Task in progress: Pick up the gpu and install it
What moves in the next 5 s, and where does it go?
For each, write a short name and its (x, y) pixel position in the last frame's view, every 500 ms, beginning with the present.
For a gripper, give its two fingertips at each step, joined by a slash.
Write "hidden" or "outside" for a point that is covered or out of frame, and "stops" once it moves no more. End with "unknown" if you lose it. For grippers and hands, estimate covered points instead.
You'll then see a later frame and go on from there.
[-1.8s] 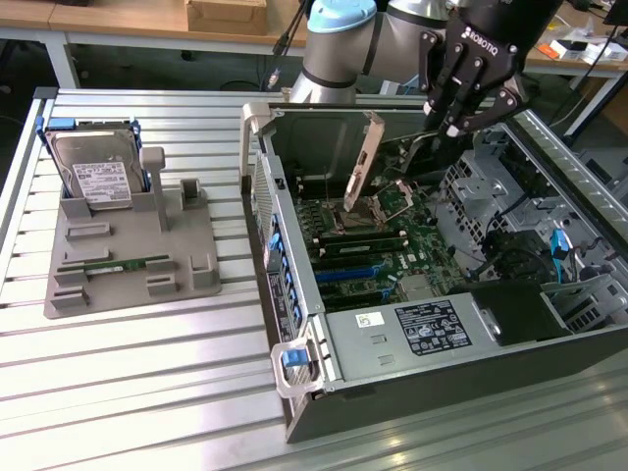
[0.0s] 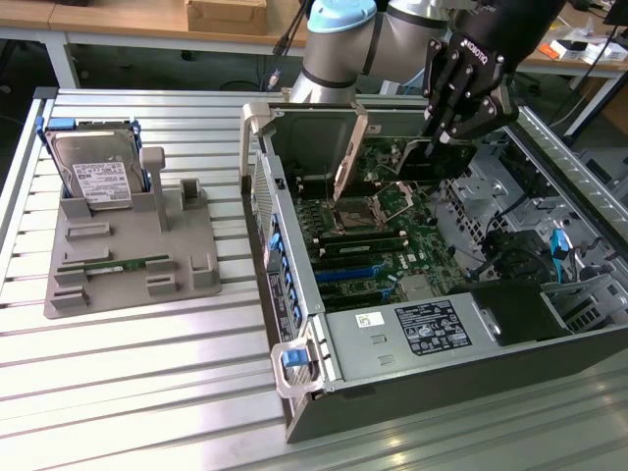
graphics card with metal bracket: (404, 159) (404, 160) (403, 162) (403, 163) (402, 164) (401, 165) (401, 166) (400, 167) stops
gripper: (427, 145)/(433, 155) (426, 146)/(433, 156) (426, 148)/(432, 158) (425, 149)/(432, 159) (424, 151)/(431, 161) (424, 152)/(430, 162) (423, 153)/(430, 163) stops

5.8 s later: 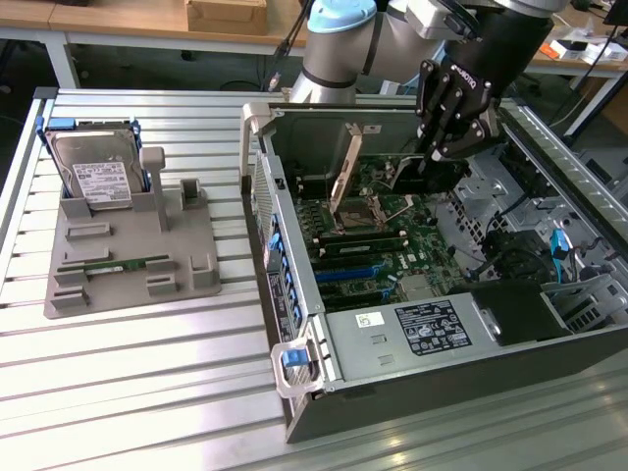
graphics card with metal bracket: (397, 175) (397, 176) (397, 178) (396, 180) (396, 181) (395, 183) (395, 184) (395, 184) stops
gripper: (420, 162)/(426, 171) (420, 164)/(426, 174) (419, 166)/(425, 176) (418, 167)/(424, 177) (418, 168)/(424, 178) (417, 169)/(423, 179) (417, 171)/(423, 180) stops

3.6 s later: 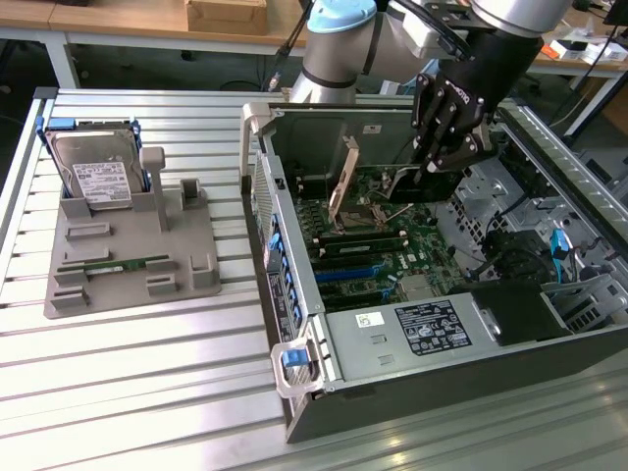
graphics card with metal bracket: (394, 184) (394, 186) (394, 188) (394, 189) (394, 191) (393, 196) (392, 200) (392, 203) (391, 206) (390, 209) (388, 211)
gripper: (416, 172)/(422, 182) (416, 173)/(422, 182) (416, 173)/(422, 183) (416, 176)/(422, 186) (416, 179)/(422, 188) (415, 183)/(421, 193) (415, 189)/(421, 199) (415, 191)/(421, 201) (415, 193)/(421, 204) (413, 197)/(419, 207) (410, 199)/(416, 209)

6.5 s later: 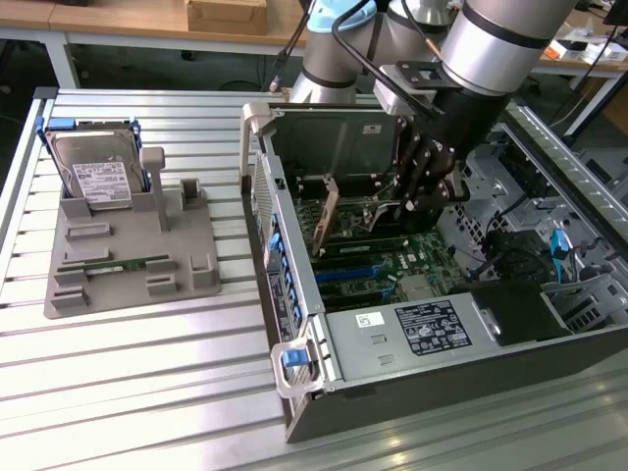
graphics card with metal bracket: (376, 219) (372, 222) (369, 225) (367, 228) (364, 232) (361, 235) (358, 239) (356, 242) (354, 244) (352, 247) (350, 249)
gripper: (397, 208)/(402, 218) (393, 210)/(398, 221) (389, 214)/(394, 224) (387, 217)/(392, 227) (384, 221)/(389, 231) (381, 225)/(385, 235) (377, 228)/(382, 238) (376, 231)/(380, 241) (374, 234)/(378, 244) (372, 236)/(377, 246) (369, 239)/(374, 249)

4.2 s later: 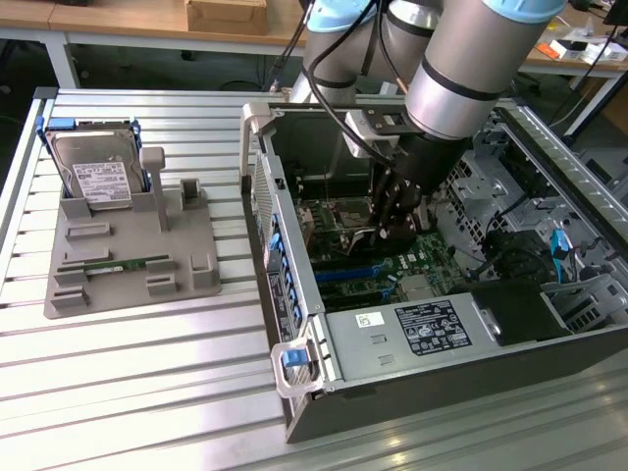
graphics card with metal bracket: (353, 245) (351, 248) (349, 251) (347, 253) (346, 255) stops
gripper: (373, 234)/(378, 244) (371, 238)/(375, 248) (368, 240)/(373, 250) (366, 242)/(370, 253) (365, 244)/(370, 254) (365, 244)/(370, 255) (364, 248)/(368, 259) stops

